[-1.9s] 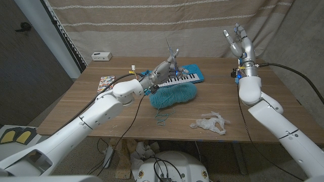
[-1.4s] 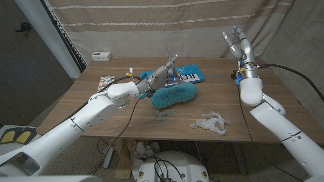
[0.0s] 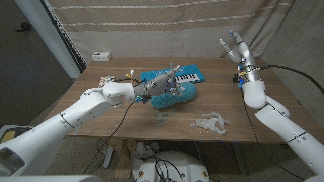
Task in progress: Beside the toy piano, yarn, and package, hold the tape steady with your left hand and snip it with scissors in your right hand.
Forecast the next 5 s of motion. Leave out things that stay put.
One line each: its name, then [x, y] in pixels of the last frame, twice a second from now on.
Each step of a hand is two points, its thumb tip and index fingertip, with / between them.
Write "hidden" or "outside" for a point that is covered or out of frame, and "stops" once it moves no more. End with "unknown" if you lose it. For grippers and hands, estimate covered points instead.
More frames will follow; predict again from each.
scissors with lavender handles: [173, 76] [172, 77] [171, 77] [169, 78] [168, 78] stops
left: [179, 66]/[179, 85] [178, 66]/[178, 86] [177, 67]/[176, 86] [175, 67]/[175, 86] [174, 67]/[174, 86] stops
right: [220, 40]/[231, 31] [219, 43]/[230, 34] [218, 47]/[229, 38] [216, 51]/[226, 42] [215, 56]/[224, 46] [215, 61]/[225, 49] [215, 65]/[224, 54] [216, 69]/[222, 60] [217, 71]/[223, 62] [218, 74]/[224, 64] [218, 78]/[224, 68]

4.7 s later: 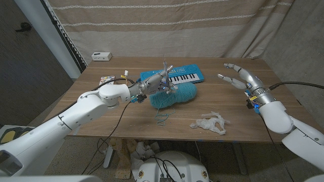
left: [172, 66]/[172, 85] [172, 67]/[172, 86] [173, 68]/[172, 86] [173, 69]/[173, 87] [174, 70]/[173, 88] [173, 71]/[172, 89] [172, 72]/[171, 90] stops
right: [218, 75]/[224, 65] [218, 80]/[224, 70] [219, 86]/[223, 74] [219, 90]/[222, 79] [219, 93]/[221, 83] [218, 96]/[220, 86] [218, 99]/[218, 91] [218, 103]/[217, 95] [218, 106]/[217, 98] [218, 108]/[215, 100] [217, 111]/[214, 102]

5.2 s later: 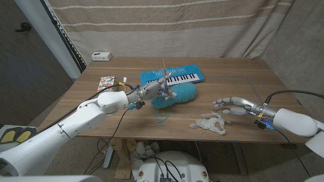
right: [217, 112]/[213, 103] [217, 115]/[213, 105] [216, 116]/[211, 107] [216, 117]/[210, 108] [215, 117]/[210, 108] [215, 117]/[209, 109] [214, 117]/[207, 110] [216, 118]/[205, 111] [216, 119]/[208, 115] [215, 118]/[210, 115] [213, 117]/[209, 114]

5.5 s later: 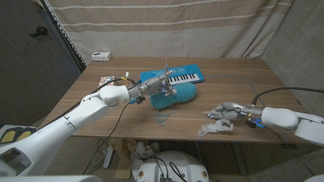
scissors with lavender handles: [167, 77] [168, 77] [168, 76] [168, 75] [168, 75] [169, 74] [170, 74] [171, 73] [172, 73] [174, 73] [175, 73]
crumpled translucent white tape: [217, 124] [221, 123] [224, 116] [225, 107] [226, 100] [226, 91] [226, 84] [225, 79] [224, 73] [224, 68] [225, 64]
left: [173, 71]/[171, 88] [174, 70]/[172, 87] [174, 69]/[173, 86] [174, 68]/[173, 85] [174, 67]/[173, 85] [175, 67]/[174, 84] [176, 66]/[175, 83] [177, 66]/[176, 83] [178, 66]/[177, 83] [179, 65]/[179, 83] [180, 65]/[180, 83]
right: [211, 117]/[209, 115] [213, 114]/[211, 113] [215, 108]/[213, 106] [217, 100]/[215, 97] [218, 92]/[216, 89] [219, 84]/[217, 81] [220, 77]/[218, 73] [220, 71]/[219, 67] [221, 65]/[220, 62] [222, 60]/[221, 57] [223, 56]/[222, 53]

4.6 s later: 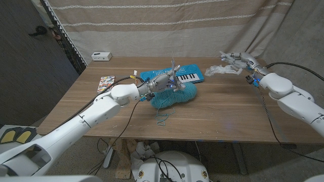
scissors with lavender handles: [174, 73] [175, 73] [176, 73] [177, 72] [179, 72] [181, 71] [183, 71] [185, 70] [188, 70] [190, 71] [193, 72]
crumpled translucent white tape: [224, 67] [225, 63] [225, 58] [223, 55] [222, 51] [220, 49] [219, 46] [217, 45] [215, 44] [213, 44] [211, 44]
left: [180, 65]/[179, 83] [181, 66]/[180, 83] [181, 66]/[181, 83] [183, 65]/[183, 82] [185, 65]/[185, 82] [187, 64]/[186, 82] [189, 64]/[188, 81] [191, 64]/[190, 81] [193, 64]/[193, 80] [196, 65]/[195, 81] [198, 66]/[197, 81]
right: [222, 59]/[221, 56] [223, 55]/[223, 52] [224, 52]/[224, 48] [224, 48]/[224, 45] [222, 45]/[223, 42] [221, 43]/[222, 39] [220, 40]/[221, 37] [217, 39]/[219, 36] [215, 39]/[217, 36] [213, 38]/[215, 35] [211, 38]/[213, 35]

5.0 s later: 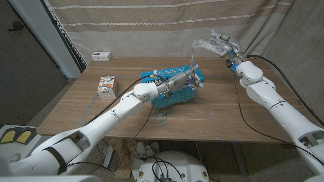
crumpled translucent white tape: [211, 44] [211, 45] [212, 45] [211, 46] [211, 47] [211, 47] [211, 48] [211, 48] [211, 49] stops
left: [198, 66]/[197, 81] [199, 66]/[199, 82] [201, 66]/[200, 82] [201, 65]/[200, 81] [201, 64]/[199, 80] [202, 66]/[201, 81] [203, 68]/[201, 82] [203, 70]/[200, 84] [203, 73]/[199, 85] [204, 76]/[199, 87] [205, 79]/[198, 89]
right: [211, 38]/[213, 35] [210, 39]/[212, 36] [209, 40]/[211, 37] [209, 41]/[211, 38] [209, 43]/[211, 40] [208, 43]/[210, 40] [208, 43]/[210, 40] [208, 44]/[210, 41] [207, 46]/[209, 42] [207, 47]/[209, 44] [207, 49]/[208, 45]

